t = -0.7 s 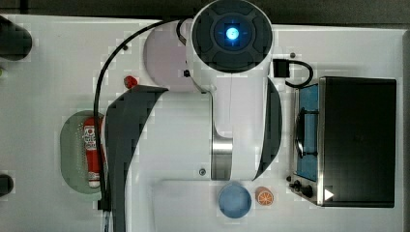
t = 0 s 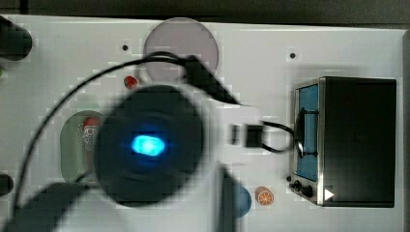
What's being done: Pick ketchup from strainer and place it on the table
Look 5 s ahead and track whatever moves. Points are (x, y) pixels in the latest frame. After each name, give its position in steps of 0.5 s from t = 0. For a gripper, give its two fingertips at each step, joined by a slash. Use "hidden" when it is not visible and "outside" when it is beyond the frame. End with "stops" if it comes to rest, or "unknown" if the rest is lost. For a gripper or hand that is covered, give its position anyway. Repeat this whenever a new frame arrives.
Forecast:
red ketchup bottle: (95, 149) (95, 149) (95, 149) (95, 149) (95, 149) (95, 149) (94, 148) (88, 148) (78, 144) (81, 115) (147, 83)
gripper: (211, 146)/(178, 110) (122, 152)/(86, 133) (75, 162)/(38, 152) (75, 167)/(41, 164) (96, 162)/(66, 162) (98, 152)/(69, 151) (100, 147)/(80, 144) (101, 150)/(83, 147) (80, 151)/(58, 145) (80, 121)/(56, 112) (183, 89)/(159, 82)

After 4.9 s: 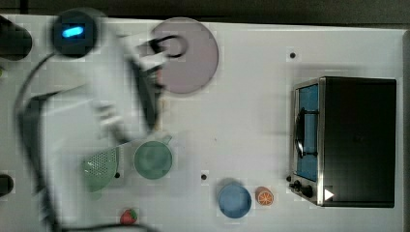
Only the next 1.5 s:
gripper: (156, 93)/(132, 86) (246, 89)/(225, 79) (249, 116)/(230, 108) (222, 125)/(204, 119)

